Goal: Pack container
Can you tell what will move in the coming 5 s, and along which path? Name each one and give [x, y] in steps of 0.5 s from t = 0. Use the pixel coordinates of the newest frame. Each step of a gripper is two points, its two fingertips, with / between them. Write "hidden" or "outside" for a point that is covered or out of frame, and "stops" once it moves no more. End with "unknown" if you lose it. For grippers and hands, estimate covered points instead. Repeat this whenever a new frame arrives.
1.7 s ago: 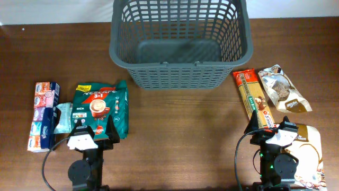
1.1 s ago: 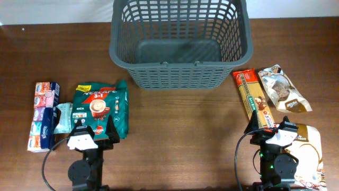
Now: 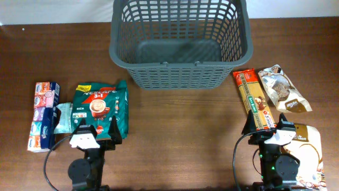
robot's left gripper: [85, 120]/[112, 117] [76, 98]/[108, 99] [48, 83]/[93, 88] [46, 108]/[89, 107] [34, 117]/[79, 111] [25, 121]/[71, 112] [30, 120]/[67, 115] [36, 102]/[73, 97] [75, 85]/[105, 79] [87, 111]/[114, 103] [76, 110]/[104, 107]
robot's right gripper: [252, 111]/[280, 114] [259, 114]/[293, 111] [279, 114]/[319, 113] [295, 108]/outside outside outside [322, 78]/outside [323, 74]/outside [324, 82]/outside [322, 84]/outside [322, 85]/outside

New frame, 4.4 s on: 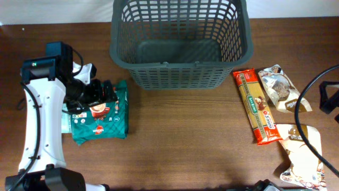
robot's left gripper: [91, 108]/[117, 99] [76, 111]/[104, 106] [75, 103]/[103, 101] [77, 104]/[104, 95] [77, 103]/[104, 93] [77, 101]/[104, 92] [76, 97]/[103, 88] [76, 95]/[103, 87] [76, 93]/[103, 85] [75, 90]/[103, 84] [75, 89]/[103, 83]
robot's right gripper: [323, 84]/outside [322, 85]/outside [323, 82]/outside [324, 76]/outside [331, 70]/outside [325, 76]/outside [324, 96]/outside [324, 96]/outside [274, 119]/[310, 119] [266, 121]/[303, 114] [263, 117]/[297, 112]

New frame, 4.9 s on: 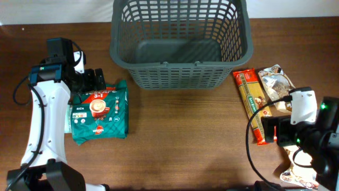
robot's left gripper: [75, 89]/[103, 83] [74, 85]/[102, 79] [74, 82]/[102, 77] stops
robot's right gripper: [263, 119]/[296, 115] [263, 116]/[296, 111] [260, 112]/[292, 109] [254, 111]/[281, 108] [249, 113]/[275, 112] [250, 113]/[276, 111] [261, 113]/[293, 109] [265, 118]/[300, 114] [264, 117]/[298, 112] [265, 78]/[305, 65] [283, 101]/[327, 95]

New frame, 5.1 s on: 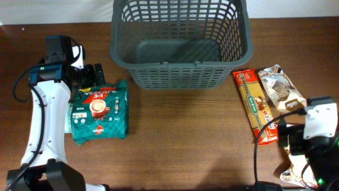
robot's left gripper: [74, 82]/[102, 77] [74, 82]/[102, 77] [74, 82]/[102, 77] [74, 82]/[102, 77] [78, 116]/[102, 104] [77, 107]/[101, 102] [68, 92]/[93, 96] [76, 97]/[99, 100] [80, 100]/[103, 100] [96, 106]/[103, 105] [100, 105]/[100, 105]
robot's right gripper: [282, 113]/[325, 107] [268, 135]/[303, 128] [268, 131]/[306, 125] stops

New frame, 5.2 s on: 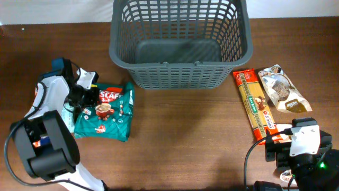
green Nescafe coffee bag: [105, 111] [72, 65] [54, 45] [61, 24] [97, 6] [162, 21] [165, 40] [162, 45] stops
robot's left gripper: [99, 102]/[99, 102] [64, 63]/[64, 63] [42, 47]/[42, 47] [30, 17]/[30, 17] outside [154, 5]/[154, 5] [154, 41]/[154, 41] [130, 28]/[152, 35] [43, 42]/[75, 37] [34, 113]/[68, 106] [28, 107]/[57, 106]

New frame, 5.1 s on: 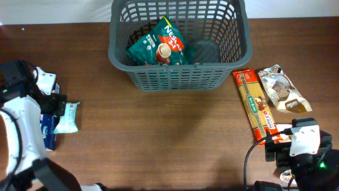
multicolored Kleenex tissue multipack: [43, 117] [42, 117] [35, 124] [34, 124] [34, 123] [35, 123] [35, 106] [36, 69] [61, 21] [144, 19] [171, 45]
robot's left gripper: [32, 104]/[62, 107] [37, 122]/[62, 124] [24, 129]/[50, 127] [24, 126]/[50, 129] [19, 125]/[46, 129] [22, 126]/[48, 131] [34, 130]/[40, 131] [38, 92]/[43, 92] outside [157, 5]/[162, 11] [166, 31]/[175, 49]

